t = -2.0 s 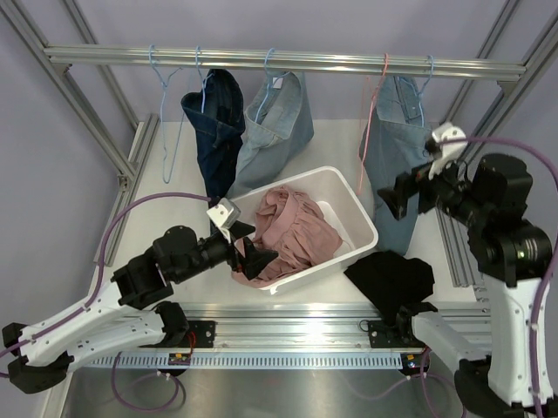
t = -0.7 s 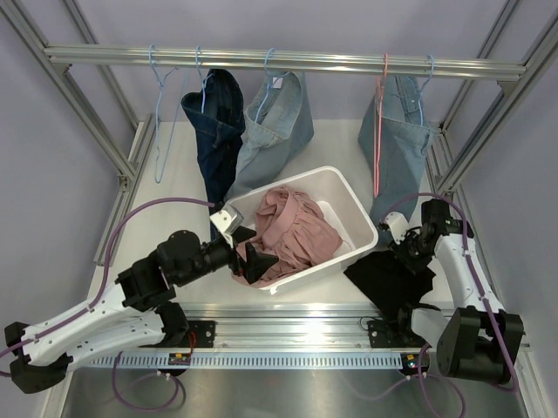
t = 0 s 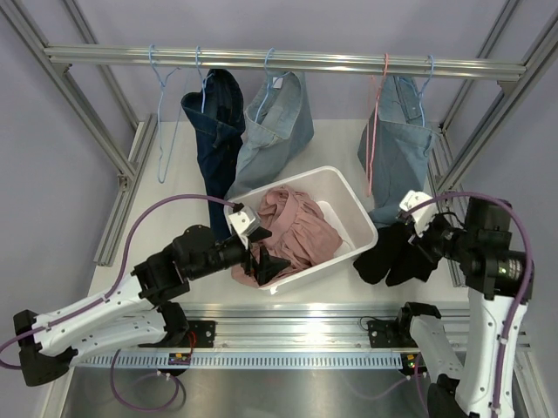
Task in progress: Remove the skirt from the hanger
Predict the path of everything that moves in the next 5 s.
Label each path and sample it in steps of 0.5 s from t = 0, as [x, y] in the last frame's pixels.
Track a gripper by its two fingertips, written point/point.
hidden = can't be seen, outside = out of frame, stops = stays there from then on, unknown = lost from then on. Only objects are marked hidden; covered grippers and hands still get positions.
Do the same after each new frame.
black skirt: [396, 255] [356, 215] [325, 212] [321, 228] stops
light blue denim skirt: [273, 134] [273, 134] [273, 134] [273, 134] [273, 134] [273, 134] [273, 134] [272, 133] [271, 129] [253, 149] [218, 198]
blue wire hanger: [269, 100] [269, 100] [269, 100] [269, 100] [269, 100] [269, 100] [269, 100] [267, 97] [264, 89] [247, 111] [216, 165]
robot's left gripper: [272, 234]/[290, 261] [269, 230]/[289, 257] [260, 230]/[281, 255] [250, 218]/[276, 239] [233, 155]/[269, 169] [242, 113]/[273, 119] [254, 101]/[274, 107] [269, 102]/[269, 102] [262, 92]/[263, 93] [237, 116]/[238, 116] [206, 177]/[206, 177]
robot's right gripper: [409, 233]/[409, 233] [383, 184]/[383, 184] [344, 182]/[344, 182] [337, 222]/[339, 218] [343, 219]/[357, 187] [347, 252]/[355, 220] [349, 253]/[355, 221] [349, 254]/[356, 221] [353, 246]/[359, 212] [352, 215]/[363, 186] [274, 159]/[294, 134]

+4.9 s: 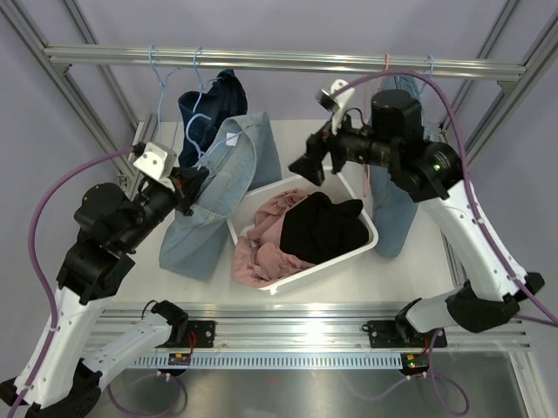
light blue denim skirt: [220, 195] [209, 220] [204, 236] [221, 225] [220, 235] [218, 249] stops
blue wire hanger: [217, 162] [210, 182] [205, 197] [211, 191] [194, 182] [152, 172] [151, 191] [219, 216] [269, 240] [289, 248] [298, 245]
robot's left gripper: [208, 169]/[208, 169] [200, 203]/[201, 203] [198, 211]/[198, 211] [203, 225]/[203, 226] [195, 203]/[196, 203] [160, 180]/[160, 180] [160, 220]/[160, 220] [219, 236]/[219, 236] [266, 250]/[266, 250] [281, 255]/[281, 255] [279, 253]/[281, 257]
robot's right gripper: [289, 167]/[308, 141] [226, 177]/[246, 155] [245, 163]/[245, 163] [269, 133]/[269, 133] [251, 171]/[251, 171] [218, 218]/[218, 218] [238, 238]/[240, 213] [327, 238]/[321, 202] [325, 238]/[317, 202] [308, 246]/[300, 220] [301, 236]/[301, 236]

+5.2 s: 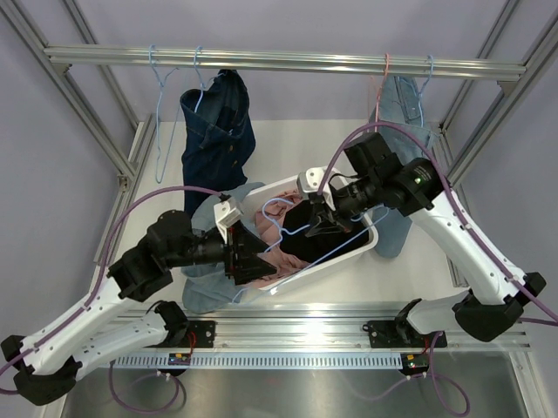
blue wire hanger: [301, 244] [305, 239] [289, 237] [277, 212] [267, 171] [280, 139] [290, 124] [301, 116] [304, 115] [308, 117] [301, 117]
robot's left gripper: [271, 249]/[277, 268] [271, 246]/[276, 264] [275, 251]/[275, 251] [233, 234]/[234, 234] [245, 182]/[246, 182] [279, 129]/[279, 129] [289, 124]/[289, 124] [270, 133]/[298, 140] [207, 187]/[238, 186] [195, 217]/[228, 213] [194, 227]/[216, 222]
robot's right gripper: [305, 232]/[305, 232] [314, 230]/[314, 230] [315, 234]/[313, 222] [344, 221]/[350, 183] [352, 229]/[366, 200] [356, 227]/[373, 199] [357, 227]/[374, 199] [359, 228]/[376, 199] stops

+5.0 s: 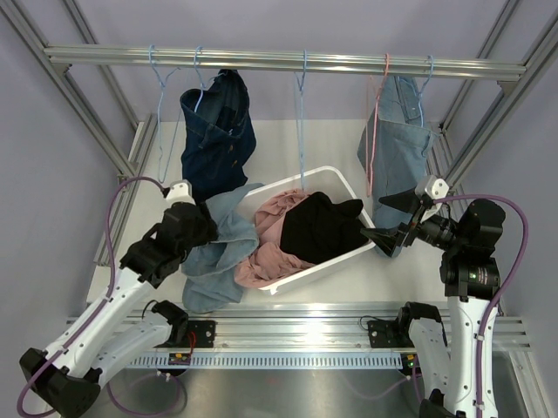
light blue denim skirt: [217, 249] [214, 248] [214, 224] [241, 171] [253, 150] [265, 184] [262, 218] [273, 230] stops
blue wire hanger: [301, 117] [308, 117] [302, 117] [304, 117] [306, 116] [303, 112] [306, 101] [302, 116] [308, 114] [302, 117] [302, 117]
robot's left gripper: [197, 227]/[213, 223] [200, 217]/[201, 217] [205, 164]/[206, 164] [227, 94]/[227, 94] [225, 55]/[225, 55] [241, 131]/[241, 131] [249, 196]/[250, 196] [283, 220]/[283, 221] [275, 231]/[291, 234] [244, 179]/[271, 194] [201, 104]/[235, 110]

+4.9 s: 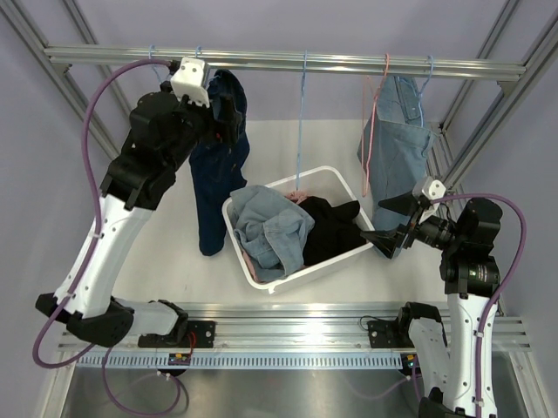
dark blue denim skirt: [216, 153] [216, 153] [219, 154] [218, 150] [212, 164] [201, 197] [195, 236] [196, 244] [199, 244] [200, 244] [206, 243]
blue wire hanger: [205, 98] [205, 98] [208, 98] [204, 93] [198, 109] [174, 155] [178, 200] [183, 211] [188, 209] [183, 206] [179, 193]
robot's left gripper: [202, 106]/[238, 113] [194, 100]/[218, 102] [210, 101]/[210, 101] [204, 95]/[205, 95] [200, 109]/[201, 109] [173, 155]/[174, 155] [176, 210]/[177, 210] [181, 221]/[181, 221] [187, 229]/[188, 229] [182, 226]/[182, 226] [180, 208]/[180, 208]
robot's right gripper: [362, 231]/[378, 203] [362, 233]/[377, 204] [362, 233]/[377, 204] [362, 233]/[377, 204] [362, 233]/[377, 204] [333, 219]/[339, 184] [219, 193]/[236, 159] [214, 167]/[217, 163] [220, 140]/[220, 140] [221, 150]/[221, 150] [224, 169]/[225, 167]

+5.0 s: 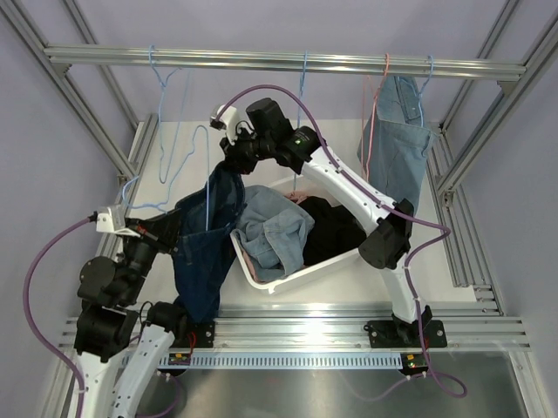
dark blue denim skirt: [206, 243] [206, 247] [205, 252] [202, 260] [199, 264] [196, 265] [193, 266] stops
blue wire hanger: [179, 193] [191, 182] [203, 181] [215, 194] [225, 193] [231, 178] [231, 174] [225, 186] [213, 199] [209, 182] [211, 129]
robot's left gripper: [180, 208]/[180, 208] [189, 183]/[189, 183] [202, 188]/[202, 188] [214, 198]/[214, 198] [204, 200]/[213, 205] [161, 203]/[195, 207] [176, 193]/[209, 208] [218, 197]/[219, 198] [210, 205]/[210, 205] [199, 204]/[200, 204] [201, 148]/[202, 148]
robot's right gripper: [224, 169]/[225, 167] [230, 183]/[236, 159] [247, 189]/[238, 152] [223, 182]/[219, 173] [225, 170]/[225, 170] [246, 142]/[246, 142] [251, 143]/[251, 143] [243, 160]/[243, 160] [241, 174]/[238, 156] [259, 152]/[268, 110] [330, 201]/[346, 170]

